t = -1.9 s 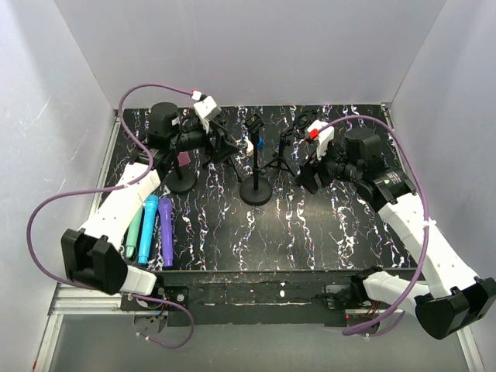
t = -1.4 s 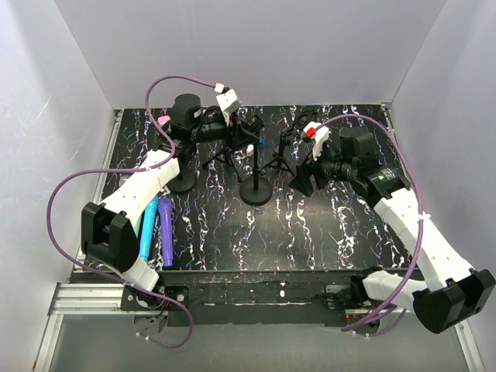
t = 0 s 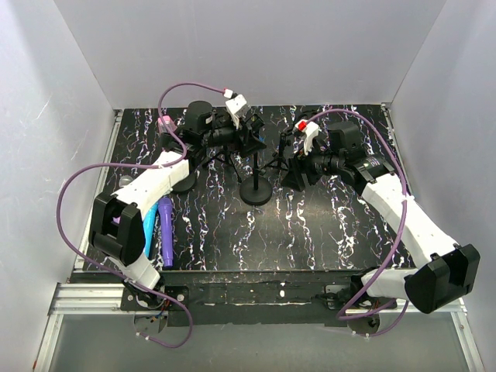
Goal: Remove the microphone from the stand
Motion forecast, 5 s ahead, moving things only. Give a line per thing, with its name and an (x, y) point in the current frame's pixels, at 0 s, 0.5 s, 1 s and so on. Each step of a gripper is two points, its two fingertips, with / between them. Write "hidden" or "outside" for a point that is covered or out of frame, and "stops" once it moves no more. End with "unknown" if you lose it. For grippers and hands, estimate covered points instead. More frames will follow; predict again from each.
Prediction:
black round-base microphone stand: (256, 167) (256, 168) (252, 177) (245, 188) (244, 191) (243, 192) (243, 195) (242, 194) (237, 194) (236, 196) (239, 190)
robot's left gripper: (259, 133)/(267, 145) (262, 135)/(266, 141) (256, 138)/(261, 142) (240, 145)/(245, 148) (239, 146)/(244, 149) (237, 147)/(242, 150) (230, 146)/(236, 147) (230, 147)/(236, 149) (228, 151)/(233, 154) (231, 157)/(236, 161) (230, 155)/(236, 159)
robot's right gripper: (281, 182)/(293, 171) (281, 183)/(293, 171) (273, 185)/(283, 176) (258, 189)/(268, 182) (246, 192)/(255, 187) (247, 189)/(247, 189) (244, 192)/(243, 186) (256, 176)/(259, 161) (245, 201)/(250, 197) (235, 201)/(240, 200) (240, 198)/(240, 198)

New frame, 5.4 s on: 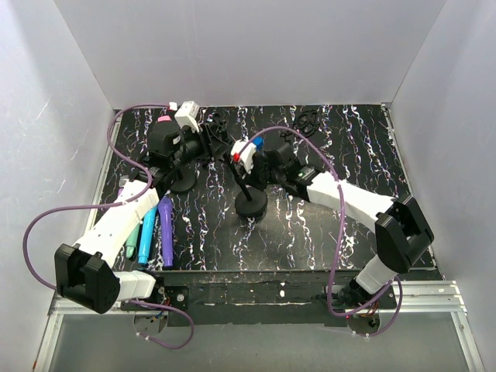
robot's right gripper: (243, 179)/(243, 179) (239, 176)/(238, 165) (242, 164)/(248, 151) (242, 190)/(249, 186) (240, 186)/(248, 185) (240, 188)/(245, 188) (242, 184)/(244, 179) (241, 180)/(242, 158) (244, 178)/(249, 168) (242, 183)/(246, 179) (244, 182)/(244, 182)

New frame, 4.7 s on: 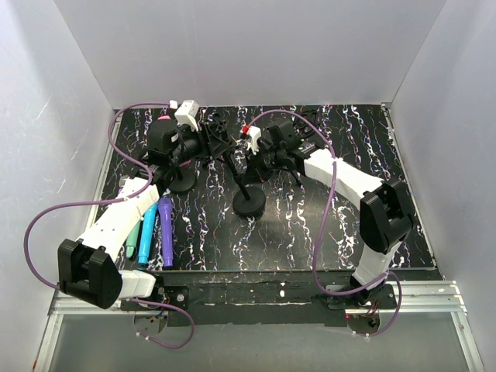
robot's left gripper: (223, 145)/(229, 145) (222, 145)/(228, 145) (222, 146)/(228, 146) (223, 147)/(229, 147) (224, 148)/(230, 149) (224, 148)/(230, 149) (223, 146)/(229, 146) (221, 142)/(227, 143) (229, 148)/(235, 150) (240, 149)/(244, 153) (241, 143)/(254, 164)
robot's right gripper: (244, 182)/(244, 182) (241, 178)/(241, 177) (250, 180)/(251, 155) (243, 191)/(249, 186) (240, 186)/(246, 186) (240, 183)/(241, 183) (240, 179)/(240, 179) (240, 179)/(239, 167) (256, 168)/(262, 147) (273, 178)/(284, 158) (278, 176)/(290, 158)

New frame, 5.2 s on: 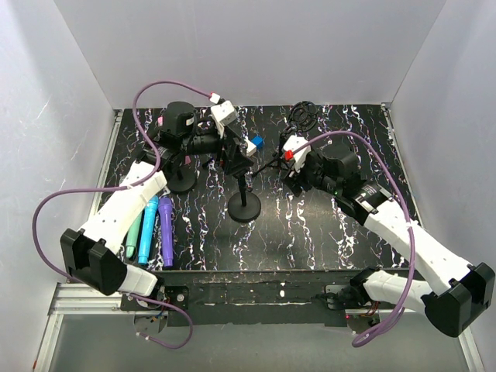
black round-base microphone stand: (243, 191) (243, 191) (243, 191) (244, 191) (258, 186) (269, 186) (284, 184) (293, 183) (302, 184) (310, 183) (327, 171)
robot's left gripper: (242, 140)/(254, 162) (230, 122)/(249, 144) (200, 103)/(226, 118) (200, 102)/(226, 118) (204, 105)/(229, 117) (210, 106)/(234, 116) (214, 104)/(237, 113) stops
robot's right gripper: (281, 178)/(293, 160) (261, 176)/(270, 158) (240, 179)/(245, 163) (237, 176)/(239, 169) (261, 173)/(265, 166) (282, 170)/(288, 164) (303, 181)/(310, 176) (318, 180)/(326, 176) (327, 180)/(336, 176) (346, 176)/(355, 175) (357, 166)/(368, 166)

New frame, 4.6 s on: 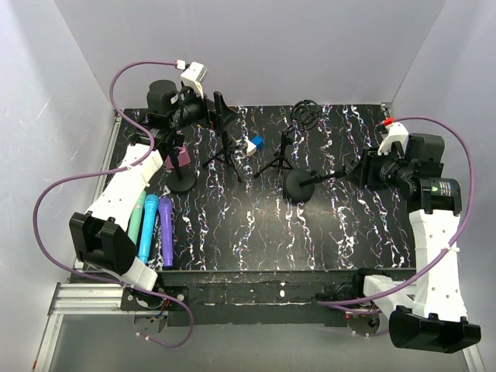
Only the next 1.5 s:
black round-base microphone stand: (312, 182) (332, 168) (339, 157) (336, 157)
robot's left gripper: (217, 105)/(239, 114) (217, 105)/(239, 115) (213, 106)/(236, 116) (197, 101)/(224, 111)
robot's right gripper: (348, 176)/(358, 175) (357, 160)/(368, 160) (356, 134)/(371, 135) (355, 109)/(381, 106)

